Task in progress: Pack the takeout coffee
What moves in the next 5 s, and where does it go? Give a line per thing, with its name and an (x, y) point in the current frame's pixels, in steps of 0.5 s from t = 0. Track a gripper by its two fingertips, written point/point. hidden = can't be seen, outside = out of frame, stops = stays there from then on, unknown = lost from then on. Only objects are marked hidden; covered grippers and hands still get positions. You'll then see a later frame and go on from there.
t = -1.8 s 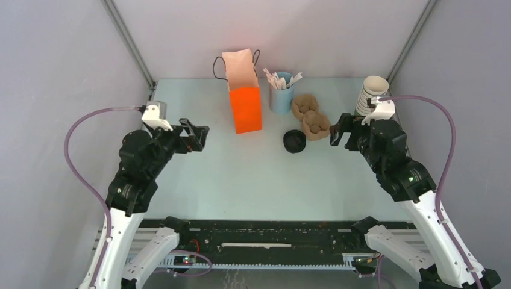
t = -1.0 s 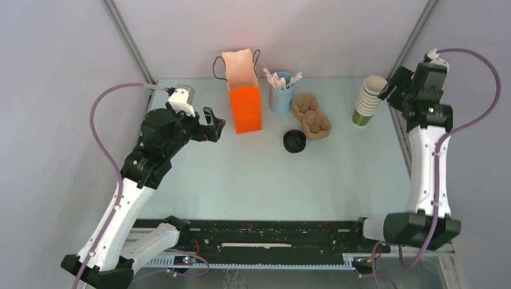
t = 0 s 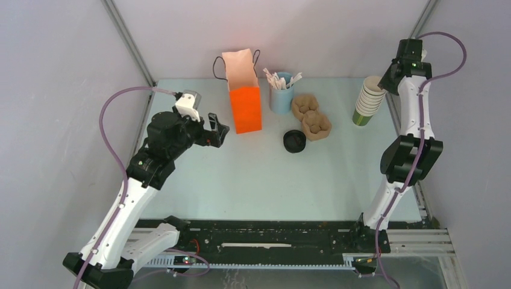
green paper cup: (372, 91) (372, 90) (372, 86) (355, 92) (302, 152) (270, 195) stops
black cup lid: (295, 140) (295, 140) (295, 140) (295, 140) (295, 140) (295, 140) (295, 140) (295, 140) (295, 140) (295, 140) (273, 149)
robot's left gripper: (205, 121)/(228, 127) (206, 121)/(228, 127) (206, 121)/(228, 126) (206, 121)/(229, 126) (207, 127)/(229, 132) (206, 153)/(227, 155) (207, 156)/(228, 159) (208, 157)/(230, 160) (210, 158)/(231, 161) stops
robot's right gripper: (383, 88)/(389, 91) (383, 89)/(386, 90) (385, 88)/(385, 88) (394, 77)/(394, 77) (294, 160)/(294, 160) (276, 184)/(276, 184) (289, 146)/(297, 145) (281, 137)/(285, 135) (284, 138)/(286, 138) (284, 139)/(284, 139) (285, 130)/(285, 130)

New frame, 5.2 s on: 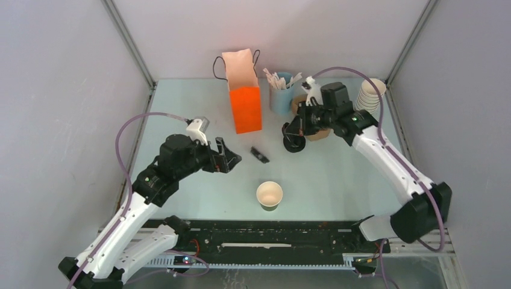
black cup lid: (259, 155) (248, 170) (248, 171) (248, 171) (247, 171) (245, 172) (254, 147) (261, 146) (258, 153) stops
robot's left gripper: (221, 155)/(240, 157) (221, 153)/(241, 152) (224, 168)/(239, 167) (229, 166)/(242, 165) (232, 167)/(241, 166) (235, 173)/(235, 173) (242, 144)/(242, 144) (259, 143)/(259, 143) (257, 147)/(257, 147) stops
robot's right gripper: (285, 132)/(285, 132) (284, 134)/(284, 134) (286, 135)/(286, 135) (285, 139)/(285, 139) (282, 141)/(287, 139) (285, 141)/(292, 138) (279, 160)/(290, 155) (269, 154)/(270, 150) (265, 156)/(262, 153) (261, 156)/(257, 154) (260, 157)/(256, 155)

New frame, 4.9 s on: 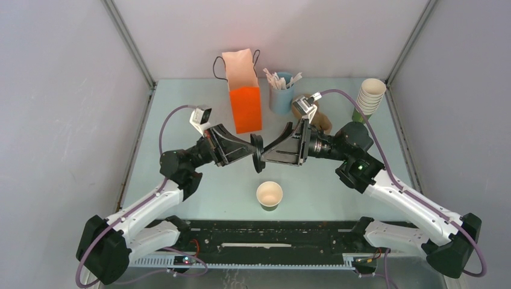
black cup lid: (257, 152) (258, 152) (282, 154) (275, 194) hidden hidden (271, 192) stops
robot's left gripper: (257, 147)/(257, 147) (258, 146)/(256, 148) (235, 145)/(239, 145) (224, 181)/(239, 176) (230, 185)/(245, 181) (229, 185)/(244, 181) (229, 185)/(244, 182) (229, 185)/(244, 182) (243, 186)/(252, 183) (259, 199)/(265, 196) (259, 197)/(266, 193)
robot's right gripper: (260, 157)/(256, 155) (259, 156)/(255, 155) (277, 157)/(283, 153) (274, 208)/(289, 193) (268, 201)/(284, 185) (266, 201)/(281, 185) (265, 202)/(281, 185) (265, 202)/(281, 185) (270, 180)/(287, 171) (273, 185)/(284, 182) (270, 186)/(278, 184)

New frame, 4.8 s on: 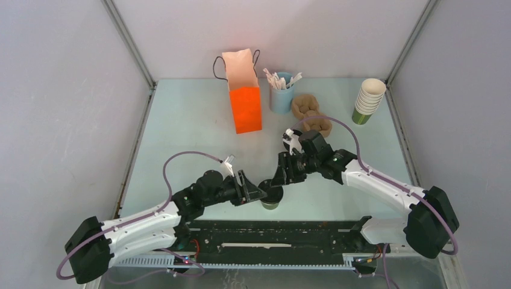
robot's right gripper: (270, 185)/(279, 184) (270, 186)/(281, 184) (275, 189)/(286, 188) (272, 192)/(282, 191) (272, 195)/(281, 194) (272, 199)/(284, 199) (275, 198)/(284, 200) (281, 188)/(290, 193) (279, 190)/(283, 192) (276, 190)/(282, 193) (276, 182)/(287, 185)

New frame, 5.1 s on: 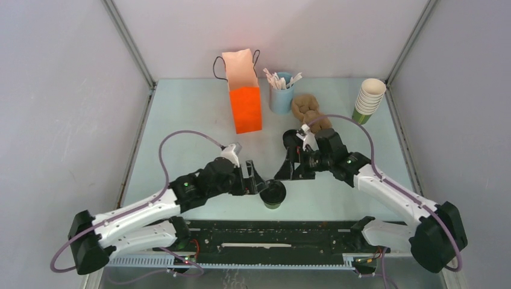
green paper cup: (272, 194) (272, 194) (273, 194) (274, 194) (299, 181) (357, 153) (368, 147) (373, 144) stops
black cup lid: (273, 191) (273, 191) (274, 191) (275, 191) (301, 178) (359, 150) (370, 143) (375, 141) stops
robot's left gripper: (249, 185)/(267, 184) (212, 177)/(230, 175) (211, 179)/(229, 176) (211, 179)/(230, 177) (212, 179)/(231, 176) (217, 178)/(236, 179) (219, 179)/(237, 183) (212, 176)/(232, 180) (204, 152)/(229, 152) (198, 91)/(221, 82) (206, 71)/(228, 62)
robot's right gripper: (274, 179)/(288, 179) (265, 196)/(285, 184) (265, 197)/(284, 183) (265, 196)/(282, 184) (273, 186)/(290, 176) (354, 143)/(374, 148) (369, 134)/(386, 142) (363, 122)/(386, 130) (279, 186)/(299, 177) (287, 180)/(307, 172) (303, 157)/(323, 157)

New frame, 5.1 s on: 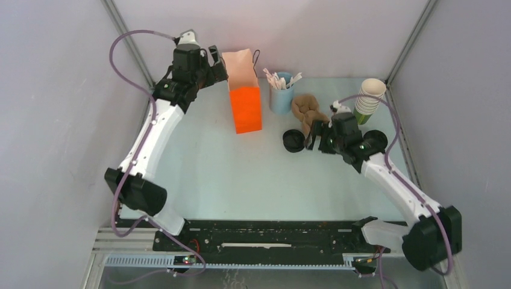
robot's left gripper: (201, 77)/(224, 69) (187, 98)/(211, 94) (197, 105)/(224, 106) (201, 105)/(228, 108) (201, 105)/(228, 108) stops
robot's right gripper: (306, 142)/(326, 145) (306, 98)/(318, 112) (312, 111)/(320, 123) (312, 111)/(318, 121) (311, 109)/(317, 119) (311, 110)/(318, 122) (310, 109)/(318, 122) (309, 106)/(317, 119) (311, 110)/(316, 118) (313, 108)/(318, 115) (318, 117)/(324, 123)

